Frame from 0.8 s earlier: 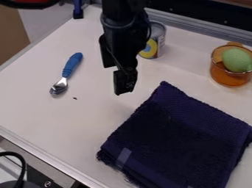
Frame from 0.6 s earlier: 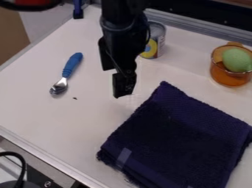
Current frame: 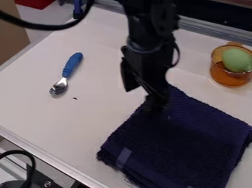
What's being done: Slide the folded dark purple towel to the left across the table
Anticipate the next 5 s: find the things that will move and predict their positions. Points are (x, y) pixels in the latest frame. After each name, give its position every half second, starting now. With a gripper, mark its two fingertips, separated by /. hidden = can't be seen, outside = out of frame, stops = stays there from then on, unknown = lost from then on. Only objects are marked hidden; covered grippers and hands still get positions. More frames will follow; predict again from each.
folded dark purple towel: (179, 143) (179, 143) (179, 143) (178, 142) (170, 138) (162, 134) (149, 127) (133, 123) (121, 128) stops
black robot gripper: (128, 91)/(150, 116) (157, 113)/(178, 131) (166, 128)/(181, 138) (172, 139)/(181, 142) (165, 134)/(174, 138) (158, 129)/(168, 133) (144, 122)/(153, 126) (128, 118)/(136, 121) (114, 125)/(123, 128) (112, 121)/(125, 124) (108, 107)/(130, 116)

